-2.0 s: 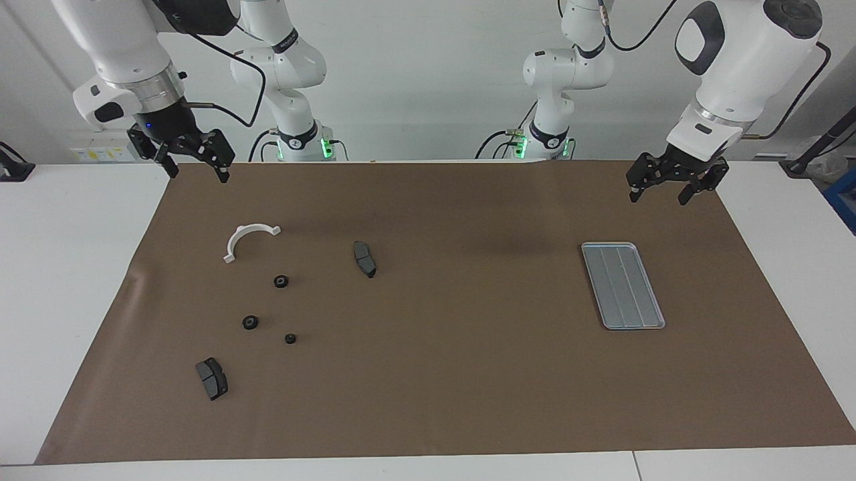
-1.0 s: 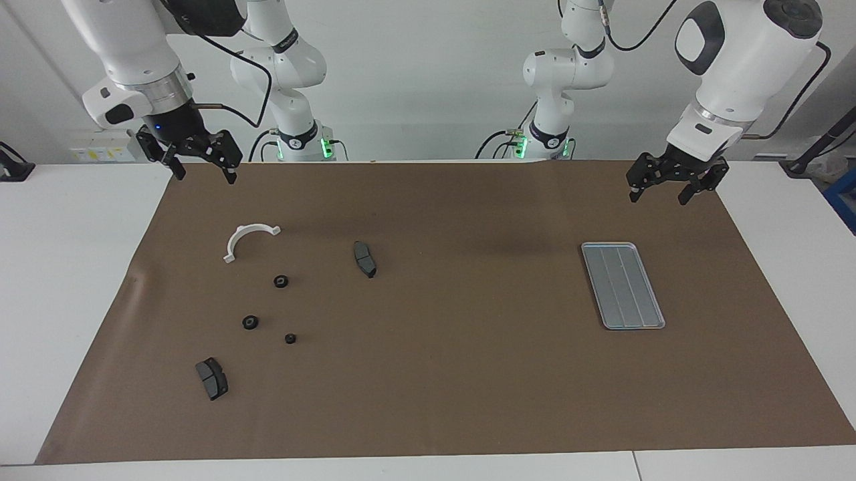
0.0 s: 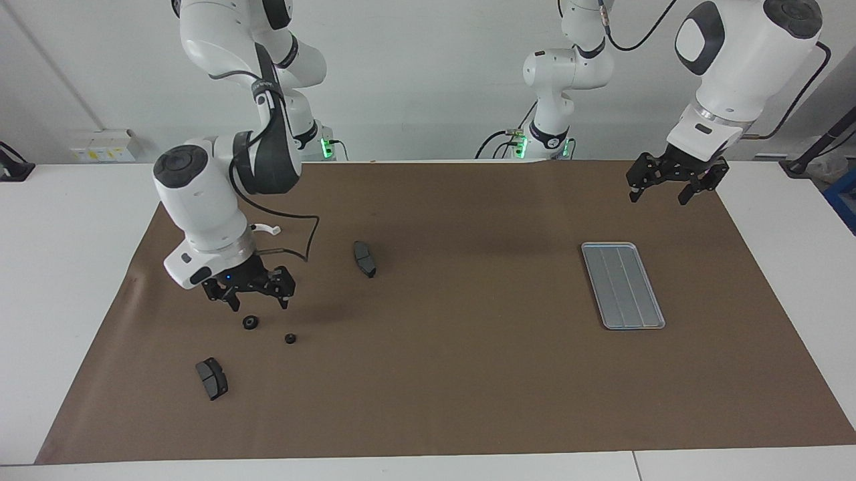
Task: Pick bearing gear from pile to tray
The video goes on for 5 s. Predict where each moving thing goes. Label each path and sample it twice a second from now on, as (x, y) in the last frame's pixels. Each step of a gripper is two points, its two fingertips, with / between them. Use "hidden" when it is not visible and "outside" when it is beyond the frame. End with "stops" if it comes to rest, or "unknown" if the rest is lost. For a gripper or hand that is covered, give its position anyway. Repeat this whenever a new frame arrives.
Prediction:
small black bearing gear: (290, 338) (290, 338) (290, 338) (290, 338) (290, 338) (293, 335) (312, 316) (385, 292) (457, 279) (469, 280) (469, 281)
robot's left gripper: (639, 197)/(684, 199) (639, 197)/(684, 199) (639, 197)/(684, 199) (639, 197)/(684, 199) (639, 197)/(684, 199) (639, 197)/(684, 199) (639, 197)/(684, 199) (639, 197)/(684, 199) (638, 197)/(684, 199) (643, 196)/(686, 197) (620, 207)/(661, 206)
robot's right gripper: (237, 307)/(282, 304) (267, 339)/(308, 334) (270, 340)/(309, 334) (273, 339)/(308, 334) (281, 340)/(299, 337) (284, 341)/(294, 339) (294, 325)/(304, 324) (379, 292)/(389, 292) (459, 280)/(468, 280) (465, 274)/(479, 275) (438, 275)/(474, 280)

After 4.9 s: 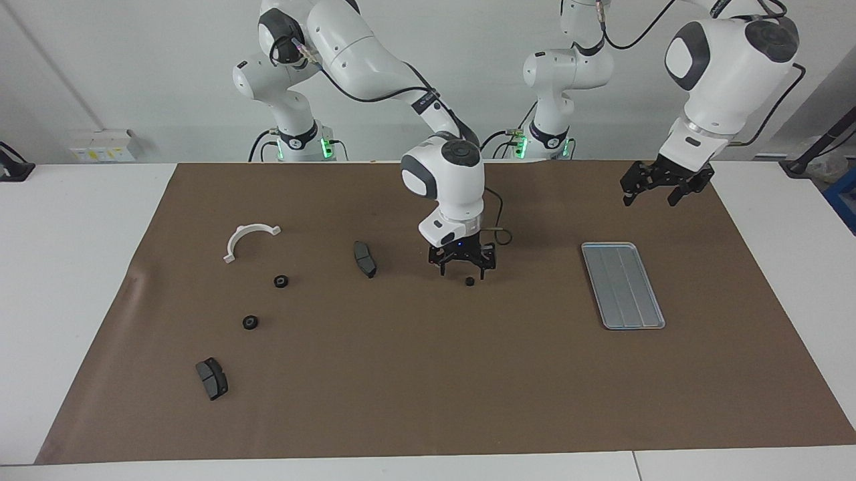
small black bearing gear: (469, 281) (469, 281) (469, 281) (469, 281) (469, 281) (469, 281) (469, 281) (503, 289) (559, 302) (604, 298) (615, 296)
black bearing gear: (250, 322) (250, 322) (250, 322) (250, 322) (250, 322) (250, 322) (250, 322) (258, 318) (272, 311) (344, 290) (422, 273)
robot's left gripper: (631, 202)/(672, 201) (549, 247)/(587, 243) (488, 269)/(525, 266) (457, 281)/(493, 279) (456, 285)/(488, 283) (457, 284)/(480, 283) (465, 283)/(476, 283) (469, 285)/(478, 284) (554, 308)/(563, 307) (611, 298)/(620, 298) (605, 296)/(631, 297)
robot's right gripper: (445, 275)/(481, 278) (357, 278)/(398, 284) (250, 304)/(294, 302) (218, 321)/(259, 311) (228, 329)/(267, 317) (227, 328)/(265, 315) (230, 326)/(266, 314) (243, 323)/(258, 318) (255, 316)/(270, 312) (337, 287)/(353, 286) (420, 269)/(434, 269)

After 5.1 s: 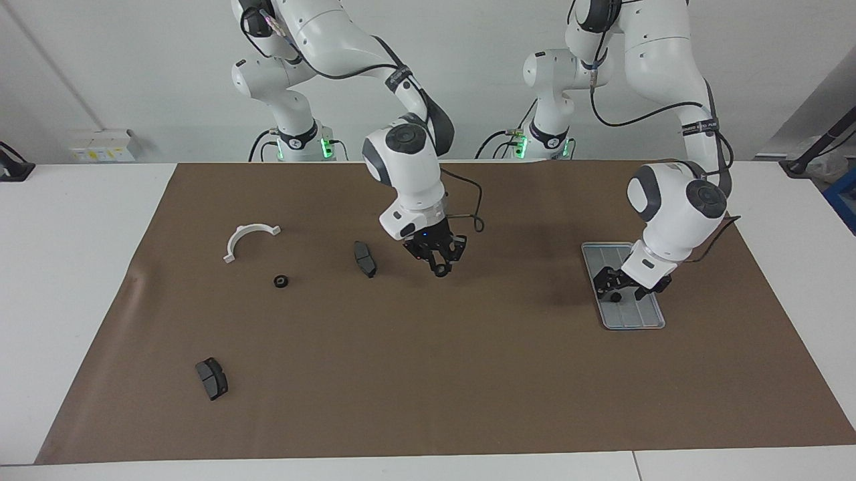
black bearing gear: (440, 270) (456, 278) (456, 278) (456, 278) (456, 278) (456, 278) (493, 285) (575, 300) (613, 276) (607, 270) (606, 270)
black bearing gear: (281, 281) (281, 281) (281, 281) (281, 281) (281, 281) (281, 281) (280, 281) (278, 282) (288, 281) (339, 268) (410, 264)
robot's left gripper: (604, 297)/(637, 298) (570, 296)/(606, 294) (503, 286)/(537, 282) (451, 277)/(482, 274) (442, 278)/(467, 277) (448, 279)/(462, 279) (473, 290)/(486, 288) (570, 305)/(584, 303) (616, 276)/(630, 278) (602, 268)/(624, 272) (594, 270)/(632, 275)
robot's right gripper: (434, 269)/(448, 270) (450, 275)/(467, 276) (395, 277)/(433, 280) (292, 288)/(335, 284) (254, 294)/(293, 283) (258, 286)/(294, 274) (260, 285)/(294, 274) (268, 284)/(287, 278) (280, 283)/(294, 279) (332, 266)/(347, 265) (405, 261)/(419, 261)

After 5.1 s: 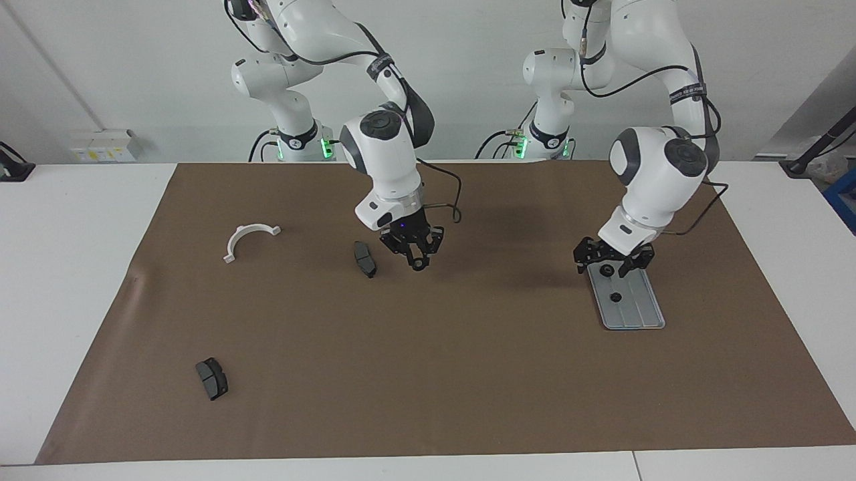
black bearing gear: (419, 263) (445, 278) (447, 283) (447, 283) (447, 283) (445, 285) (449, 287) (495, 298) (579, 283) (621, 268) (620, 268)
robot's left gripper: (587, 271)/(625, 275) (530, 278)/(567, 276) (489, 303)/(526, 295) (454, 299)/(488, 292) (432, 290)/(458, 286) (427, 286)/(452, 282) (437, 285)/(449, 284) (494, 303)/(507, 300) (576, 278)/(590, 278) (621, 264)/(634, 268) (616, 260)/(638, 268)
robot's right gripper: (411, 263)/(425, 263) (440, 279)/(453, 279) (438, 280)/(459, 279) (389, 279)/(427, 277) (301, 266)/(344, 265) (217, 238)/(262, 242) (178, 197)/(225, 200) (170, 172)/(218, 175) (170, 173)/(219, 176) (178, 174)/(227, 176) (178, 174)/(227, 177)

